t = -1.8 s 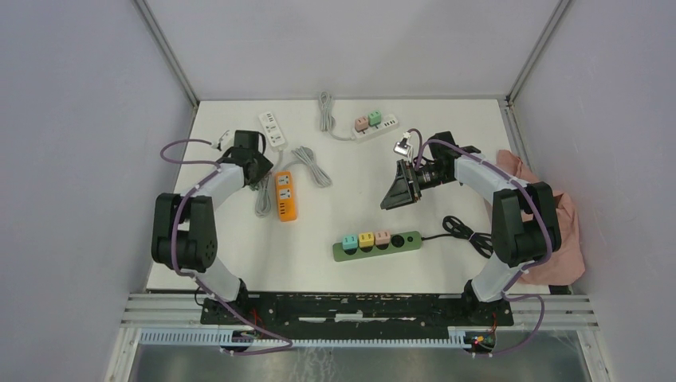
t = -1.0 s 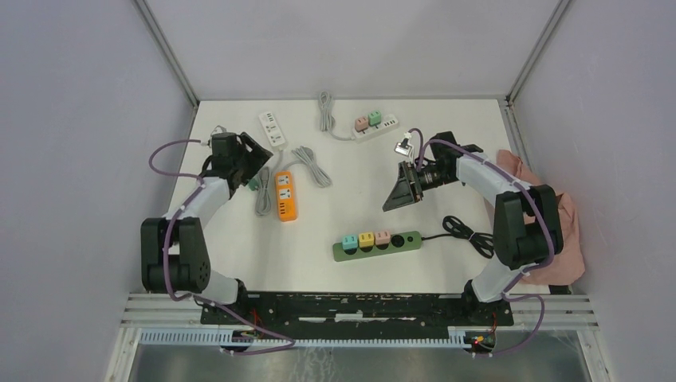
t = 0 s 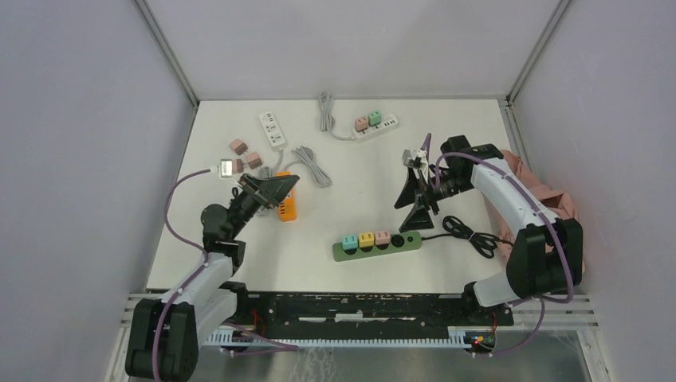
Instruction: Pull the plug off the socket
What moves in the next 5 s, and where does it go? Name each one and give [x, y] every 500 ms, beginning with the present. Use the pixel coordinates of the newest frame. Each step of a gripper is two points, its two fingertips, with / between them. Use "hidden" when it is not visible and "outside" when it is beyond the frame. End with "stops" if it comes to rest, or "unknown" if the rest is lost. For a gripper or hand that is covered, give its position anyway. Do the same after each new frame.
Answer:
robot's left gripper: [292, 176]/[299, 177] [327, 215]/[340, 233] [328, 218]/[342, 240] [351, 226]/[361, 253] [365, 237]/[367, 245] stops
robot's right gripper: [399, 228]/[395, 206] [402, 243]/[398, 213] [390, 248]/[384, 225] [382, 242]/[380, 233] stops

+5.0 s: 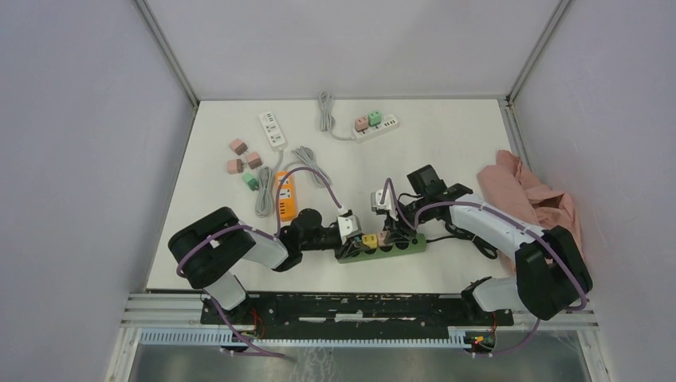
pink plug: [386, 238] [386, 241] [386, 242] [392, 219] [379, 207] [379, 209] hidden hidden hidden hidden [246, 165]
robot's left gripper: [367, 238]/[369, 246] [369, 238]/[370, 246] [370, 238]/[372, 245] [358, 220]/[370, 241] [340, 207]/[357, 218] [354, 202]/[381, 210] [359, 205]/[384, 213] [371, 206]/[384, 210] [325, 199]/[339, 200] [244, 181]/[254, 172] [236, 167]/[249, 150]
robot's right gripper: [384, 240]/[383, 232] [385, 243]/[383, 235] [386, 244]/[383, 236] [394, 220]/[393, 212] [380, 204]/[381, 202] [377, 200]/[379, 201] [376, 202]/[378, 204] [376, 204]/[379, 205] [378, 206]/[384, 205] [382, 211]/[386, 207] [383, 212]/[387, 207]

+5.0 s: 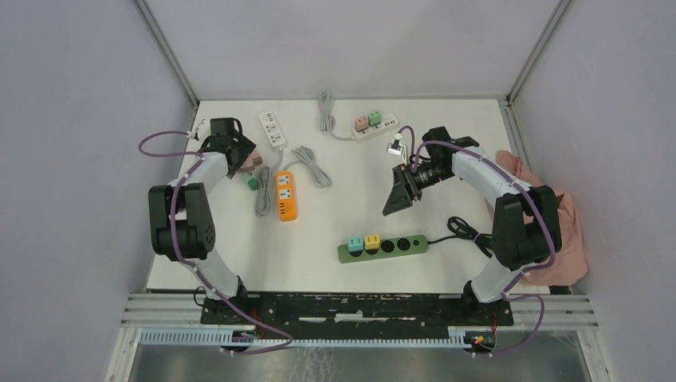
robot's left gripper: [235, 168]/[249, 149] [241, 165]/[254, 147] [329, 191]/[341, 197] [331, 206]/[343, 225] [329, 210]/[342, 230] [329, 219]/[341, 241] [323, 217]/[336, 240] [322, 217]/[336, 240] [322, 217]/[335, 240] [324, 221]/[337, 242] [340, 241]/[348, 261]
robot's right gripper: [383, 212]/[387, 207] [384, 214]/[387, 207] [400, 239]/[388, 214] [400, 253]/[387, 224] [385, 247]/[377, 219] [381, 248]/[373, 220] [377, 251]/[369, 222] [375, 253]/[367, 225] [375, 254]/[367, 227] [373, 252]/[368, 236] [371, 246]/[369, 237]

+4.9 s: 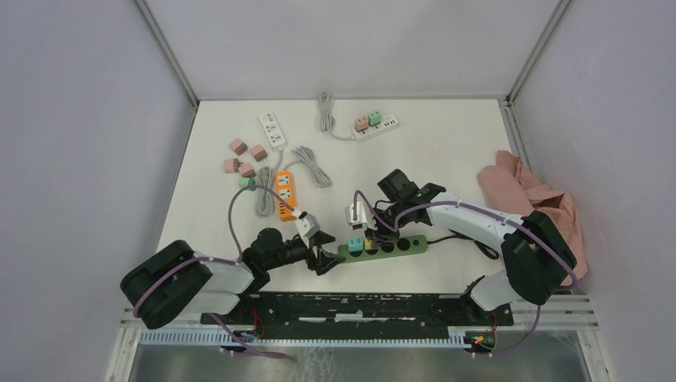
robot's left gripper: [336, 238]/[345, 257] [351, 235]/[358, 253] [359, 239]/[362, 248] [357, 241]/[360, 248] [354, 243]/[357, 251] [349, 242]/[352, 249] [353, 241]/[357, 248] stops

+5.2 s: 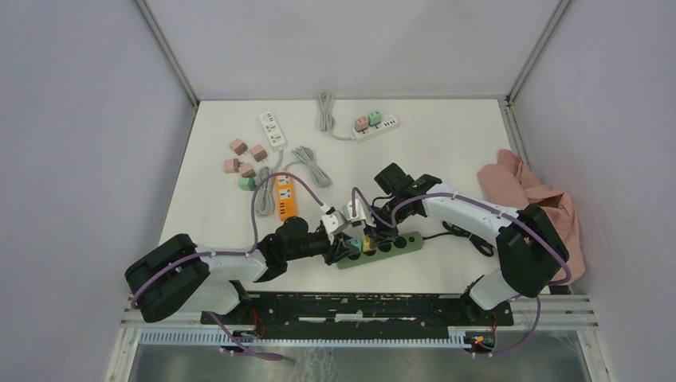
green power strip: [380, 250] [379, 249] [380, 249] [381, 248] [386, 246] [390, 245] [392, 245] [392, 246] [395, 247] stops
yellow plug: [369, 244] [368, 243] [368, 243] [370, 241] [375, 239] [378, 239] [380, 240] [380, 239] [383, 240] stops
teal plug: [353, 246] [353, 244] [353, 245] [354, 245] [359, 243] [363, 242] [364, 242] [364, 242] [368, 242] stops
robot's left gripper: [355, 241]/[358, 248] [354, 239]/[357, 245] [355, 239]/[358, 246] [357, 238]/[360, 245] [360, 240]/[363, 247] [366, 236]/[368, 243] [366, 237]/[369, 244] [369, 235]/[371, 242] [369, 233]/[372, 240] [370, 234]/[372, 241] [371, 238]/[373, 245]
robot's right gripper: [371, 245]/[368, 237] [370, 244]/[368, 236] [370, 243]/[368, 235] [373, 242]/[370, 234] [374, 245]/[372, 237] [379, 243]/[376, 235] [382, 245]/[378, 237] [384, 243]/[381, 235] [385, 239]/[383, 230] [384, 238]/[381, 230] [383, 244]/[381, 236]

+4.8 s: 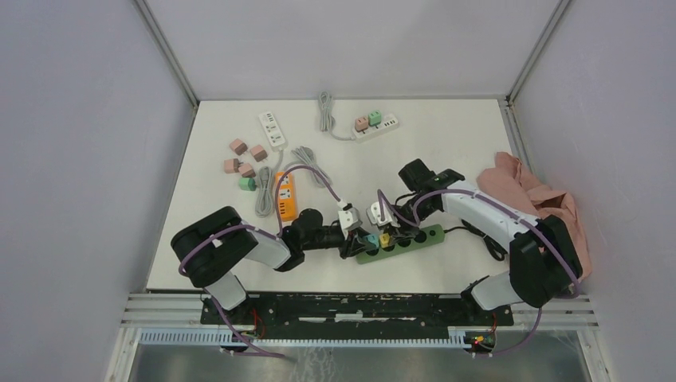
yellow plug: [387, 240] [386, 239] [382, 238] [393, 233] [382, 222] [379, 215] [378, 212] [377, 212] [377, 212] hidden hidden
robot's left gripper: [373, 236]/[375, 243] [373, 232]/[375, 239] [369, 236]/[372, 242] [356, 223]/[367, 242] [334, 212]/[351, 229] [329, 212]/[347, 222] [338, 212]/[359, 222] [346, 215]/[371, 228] [350, 213]/[376, 227] [360, 209]/[385, 224] [372, 208]/[384, 215]
robot's right gripper: [387, 244]/[383, 236] [389, 238]/[386, 230] [383, 241]/[379, 233] [394, 235]/[391, 227] [383, 221]/[382, 216] [380, 211]/[380, 208] stops

